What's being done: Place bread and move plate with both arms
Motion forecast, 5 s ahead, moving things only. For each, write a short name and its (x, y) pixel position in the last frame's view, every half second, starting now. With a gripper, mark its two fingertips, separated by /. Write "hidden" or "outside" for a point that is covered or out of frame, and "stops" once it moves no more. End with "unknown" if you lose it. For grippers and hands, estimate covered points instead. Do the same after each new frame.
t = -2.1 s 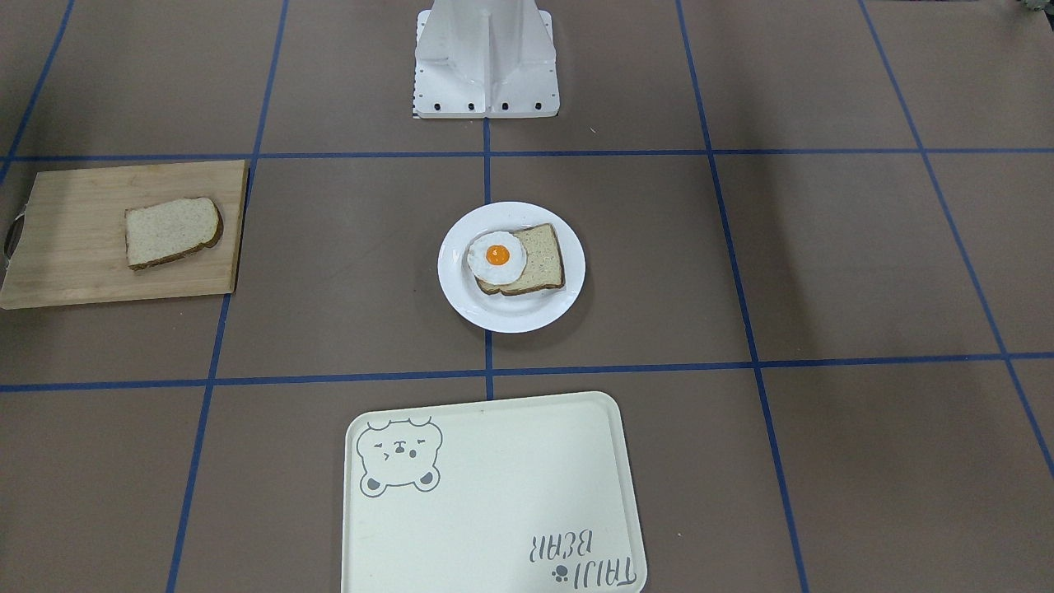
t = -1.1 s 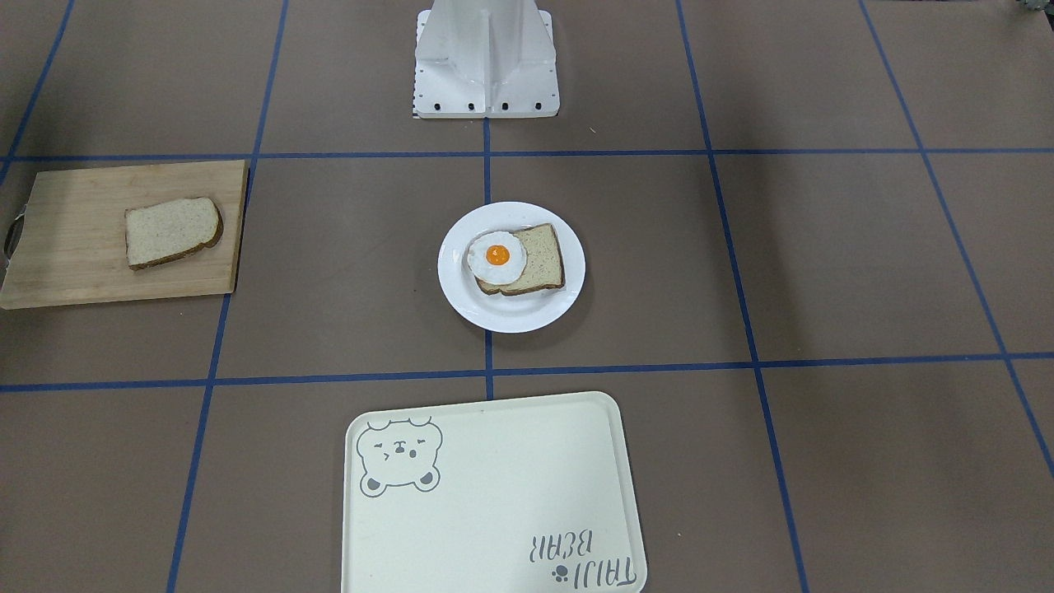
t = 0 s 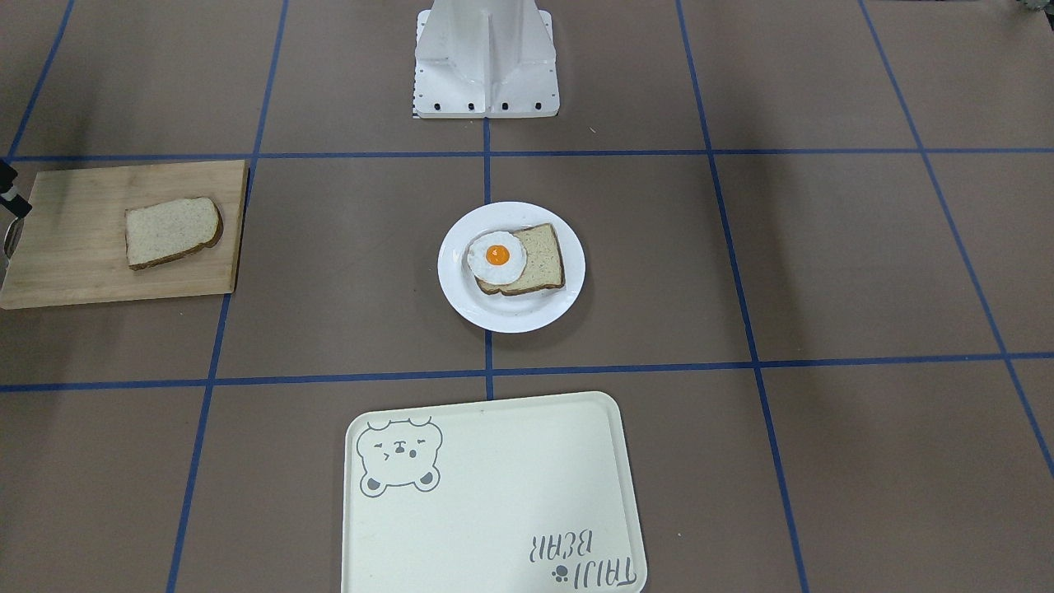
plain bread slice: (171, 231) (171, 231) (171, 231) (171, 231) (171, 231) (173, 232) (172, 233) (169, 233) (165, 234) (166, 237) (214, 244)
robot's right gripper: (44, 215)/outside (136, 226)/(87, 229) (144, 226)/(101, 228) (149, 228)/(116, 229) (152, 229)/(122, 230) (148, 230)/(130, 231) (142, 228)/(139, 229) (134, 224)/(132, 224) (118, 219)/(117, 220) (108, 216)/(107, 216) (139, 226)/(138, 226)

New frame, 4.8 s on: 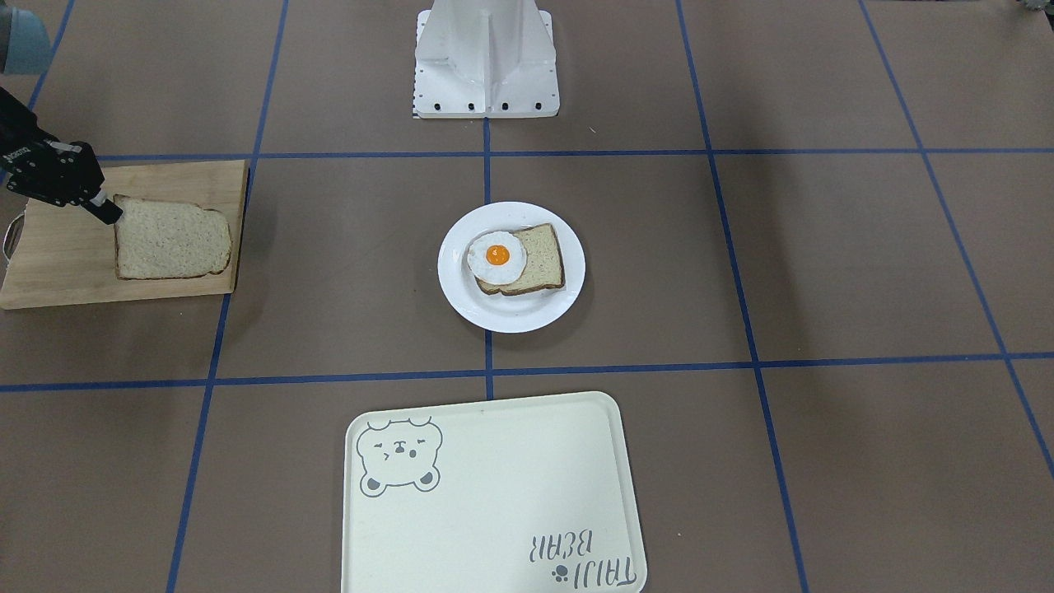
plain bread slice: (170, 241) (295, 251) (383, 254) (444, 253) (505, 251) stops
robot's left gripper: outside outside outside outside outside outside outside/(1007, 220) (868, 247)/(825, 220) (694, 240)/(659, 221) (594, 238)/(565, 226) (576, 246)/(559, 238)
robot's right gripper: (120, 220)/(119, 221) (221, 235)/(220, 236) (404, 226)/(403, 226) (495, 215)/(494, 216) (485, 233)/(481, 235) (446, 274)/(405, 285) (263, 348)/(196, 353) outside outside outside outside

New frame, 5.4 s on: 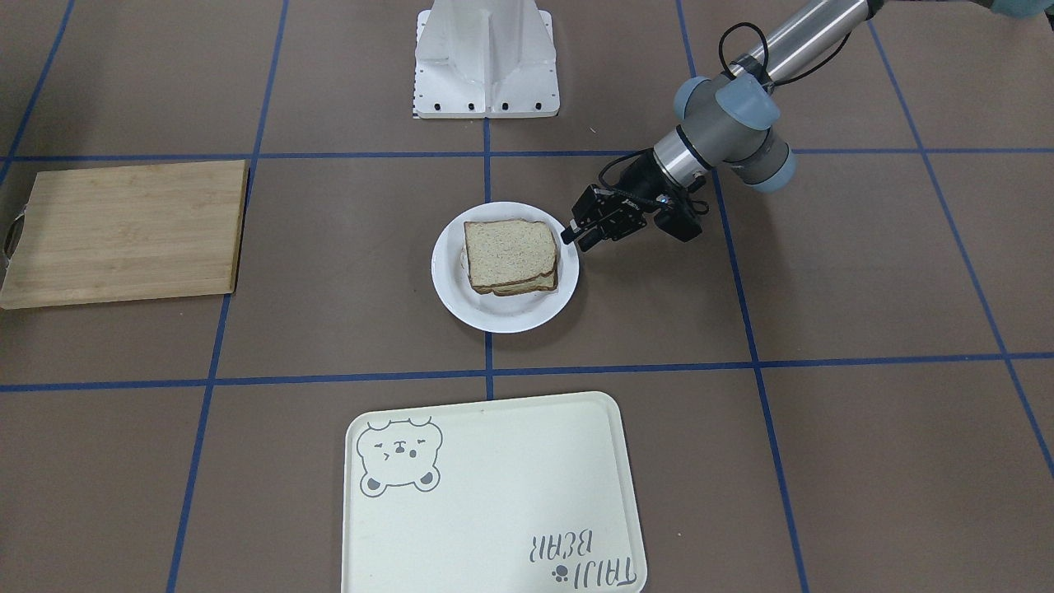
plain bread slice: (509, 254) (503, 255) (497, 257) (487, 271) (474, 292) (474, 385) (474, 477) (475, 524) stops
round white plate: (506, 267) (501, 267) (497, 267) (489, 277) (479, 292) (481, 377) (483, 461) (484, 505) stops
brown-crusted bread slice: (514, 262) (509, 262) (505, 262) (498, 270) (491, 282) (490, 363) (489, 443) (489, 485) stops
fried egg: (491, 257) (486, 258) (481, 258) (471, 268) (461, 283) (462, 373) (462, 463) (463, 510) stops
robot's left gripper: (579, 249)/(563, 242) (567, 257)/(555, 252) (554, 258)/(549, 256) (541, 246)/(539, 246) (530, 284)/(528, 284) (534, 405)/(533, 406) (528, 453)/(527, 454) (511, 426)/(500, 432) (581, 361)/(538, 370) (772, 310)/(710, 304) (1039, 287)/(959, 272)

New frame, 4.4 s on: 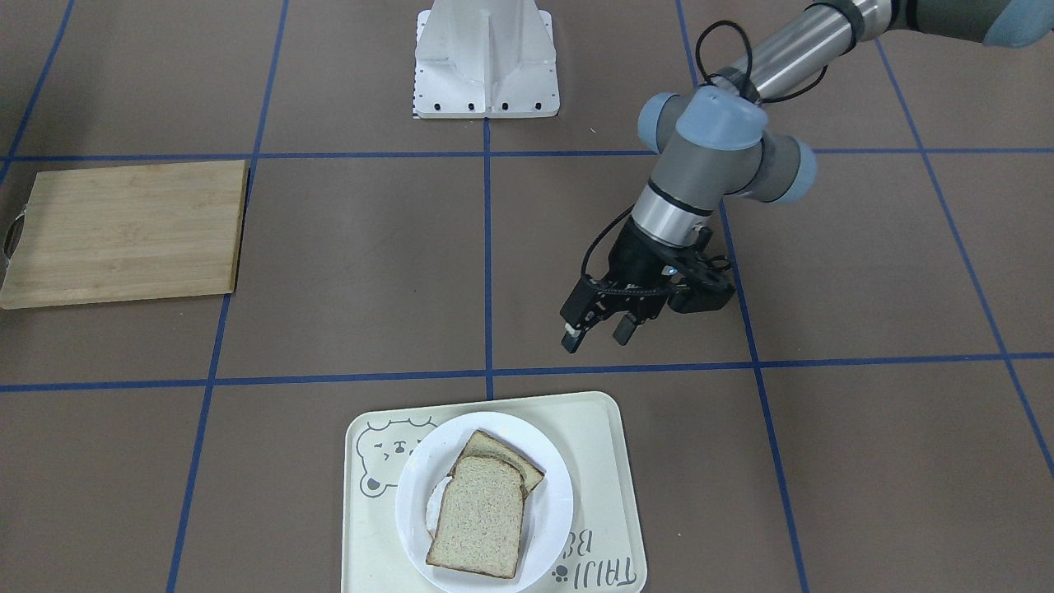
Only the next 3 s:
robot's left gripper: (721, 315)/(663, 312) (986, 296)/(910, 281) outside outside outside stops

